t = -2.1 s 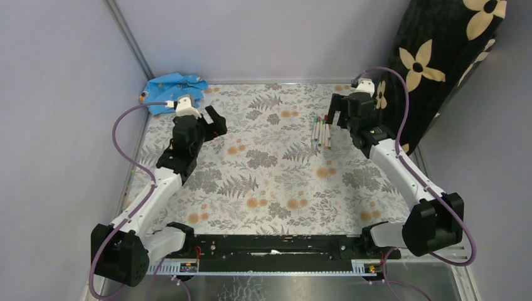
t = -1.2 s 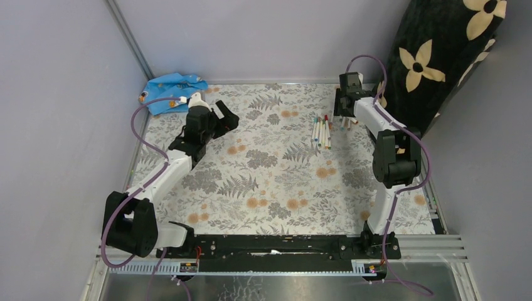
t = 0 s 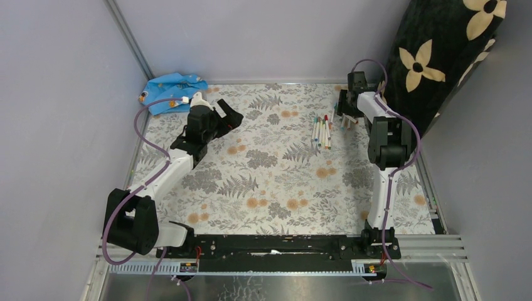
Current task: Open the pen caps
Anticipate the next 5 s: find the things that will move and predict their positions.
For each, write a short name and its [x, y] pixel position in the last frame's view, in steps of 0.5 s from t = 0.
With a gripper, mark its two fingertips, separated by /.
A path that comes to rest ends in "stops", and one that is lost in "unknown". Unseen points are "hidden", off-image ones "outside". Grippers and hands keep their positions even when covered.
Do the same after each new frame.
white pen with red end: [350, 118] [350, 118] [351, 118] hidden hidden [281, 145] [261, 151] [259, 147] stops
green pen cap: hidden hidden hidden hidden hidden [273, 131] [253, 141] hidden hidden hidden hidden
robot's left gripper: [224, 125]/[241, 115] [225, 125]/[241, 115] [223, 123]/[240, 113] [221, 124]/[238, 114] [230, 123]/[246, 114] [243, 126]/[256, 115] [249, 132]/[261, 121] [251, 137]/[259, 128] [252, 135]/[258, 129] [251, 134]/[255, 130] [251, 133]/[254, 131]
robot's right gripper: [342, 115]/[355, 116] [346, 117]/[352, 117] [347, 117]/[349, 118] [343, 121]/[345, 121] [319, 124]/[321, 124] [279, 147]/[281, 146] [260, 152]/[262, 151] [258, 146]/[260, 145] stops

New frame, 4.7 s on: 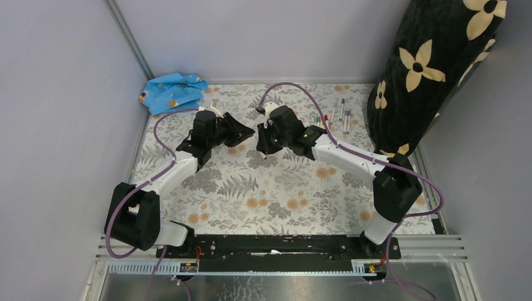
white pen with red end: [258, 148] [258, 149] [257, 150] [257, 152] [257, 152] [258, 154] [268, 160] [278, 166] [293, 165] [297, 164] [298, 165]
robot's left gripper: [251, 133]/[254, 131] [250, 135]/[255, 130] [252, 134]/[253, 132] [252, 134]/[252, 134] [253, 134]/[253, 134] [248, 134]/[248, 134] [231, 123]/[231, 123] [226, 143]/[226, 143] [219, 153]/[221, 152] [214, 155]/[221, 152] [215, 144]/[223, 140]
robot's right gripper: [258, 148]/[260, 147] [257, 149]/[259, 148] [255, 151]/[257, 150] [254, 151]/[258, 149] [251, 145]/[253, 144] [250, 145]/[250, 145] [264, 166]/[264, 166] [274, 159]/[274, 159] [296, 156]/[296, 156] [295, 158]/[300, 158] [301, 137]/[312, 137]

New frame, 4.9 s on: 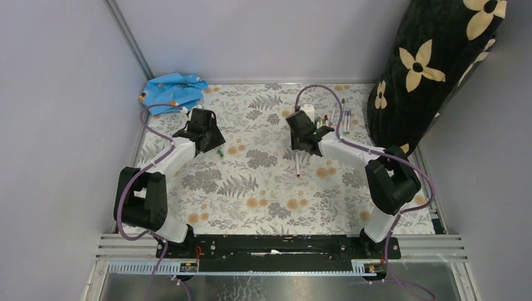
white pen with pale end: [327, 131] [327, 131] [327, 131] [327, 131] [327, 131] [328, 130] [314, 136] [283, 149] [264, 151] [253, 152] [252, 153]
red pen cap: [326, 118] hidden hidden hidden hidden hidden hidden [274, 140] [259, 139] [247, 139] [246, 140]
robot's left gripper: [214, 145]/[222, 141] [224, 137]/[232, 132] [228, 134]/[236, 129] [230, 134]/[238, 129] [230, 134]/[238, 129] [230, 135]/[238, 129] [230, 131]/[240, 124] [243, 127]/[251, 120] [245, 135]/[254, 128] stops
robot's right gripper: [298, 143]/[308, 142] [326, 123]/[336, 124] [325, 125]/[334, 126] [326, 127]/[332, 128] [327, 128]/[330, 128] [328, 129]/[329, 129] [329, 125]/[330, 125] [288, 147]/[290, 147] [261, 152]/[262, 152] [252, 149]/[253, 149] [250, 152]/[251, 151]

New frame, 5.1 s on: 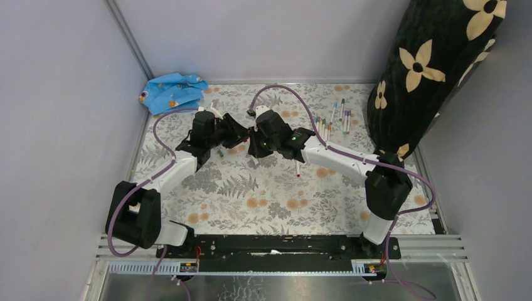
white pen with pale end: [252, 153] [252, 153] [252, 154] [253, 155] [253, 155] [265, 172] [294, 159] [302, 161] [304, 166] stops
red pen cap: [246, 140] [246, 140] [246, 141] [246, 141] [246, 142] [233, 132] [226, 145] [228, 153] stops
robot's left gripper: [248, 136]/[253, 132] [251, 134]/[251, 134] [250, 135]/[250, 135] [252, 136]/[252, 136] [249, 135]/[249, 135] [233, 126]/[233, 126] [227, 142]/[228, 142] [225, 152]/[229, 150] [223, 149]/[229, 146] [226, 142]/[231, 139] [230, 138]/[236, 135]
robot's right gripper: [250, 152]/[252, 151] [250, 152]/[252, 151] [249, 152]/[253, 150] [247, 151]/[251, 150] [249, 151]/[249, 151] [262, 171]/[263, 171] [285, 154]/[286, 154] [300, 157]/[301, 157] [302, 160]/[306, 160] [300, 160]/[310, 159] [325, 138]/[335, 139]

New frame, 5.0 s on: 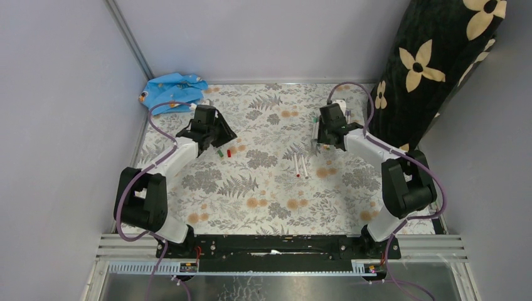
white pen with green end: [328, 139] [328, 139] [328, 139] [329, 139] [329, 139] [324, 136] [282, 151] [271, 153] [260, 155] [259, 154] [256, 150]
orange pen cap: hidden hidden hidden hidden hidden [320, 123] [275, 136] [263, 138] [252, 140] [250, 140] hidden
robot's left gripper: [230, 139]/[235, 135] [232, 135]/[238, 131] [233, 135]/[239, 131] [234, 134]/[240, 131] [233, 135]/[241, 130] [240, 134]/[249, 128] [249, 134]/[258, 129] stops
robot's right gripper: [323, 138]/[333, 139] [328, 139]/[336, 140] [329, 139]/[337, 140] [328, 140]/[334, 140] [331, 140]/[331, 140] [323, 138]/[323, 138] [281, 151]/[281, 151] [259, 155]/[259, 155] [259, 154]/[259, 154] [259, 153]/[259, 153] [256, 149]/[256, 149]

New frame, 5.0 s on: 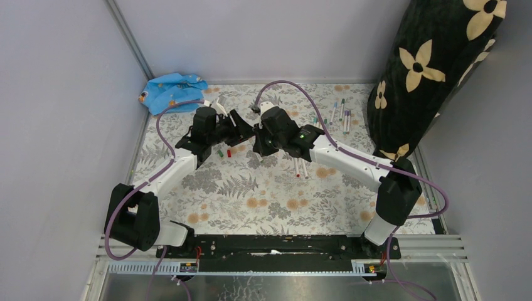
white pen with green end: [256, 150] [255, 150] [254, 150] [255, 149] [257, 150] [259, 150] hidden [275, 180] [281, 174] [290, 164] [292, 166]
orange pen cap: hidden hidden hidden hidden [252, 138] [252, 138] [252, 135] hidden hidden hidden [211, 157]
robot's left gripper: [252, 135]/[259, 131] [254, 133]/[256, 132] [254, 133]/[255, 132] [256, 133]/[257, 132] [253, 134]/[254, 133] [253, 131]/[254, 130] [253, 129]/[254, 128] [230, 100]/[231, 99] [222, 119]/[223, 118] [213, 145]/[215, 144] [212, 153]/[215, 150]
robot's right gripper: [256, 148]/[256, 148] [255, 148]/[255, 148] [253, 148]/[256, 147] [253, 146]/[253, 146] [254, 150]/[254, 149] [253, 147]/[254, 147] [254, 145]/[255, 145] [266, 176]/[267, 175] [279, 168]/[280, 168] [287, 161]/[288, 161] [289, 166]/[289, 166]

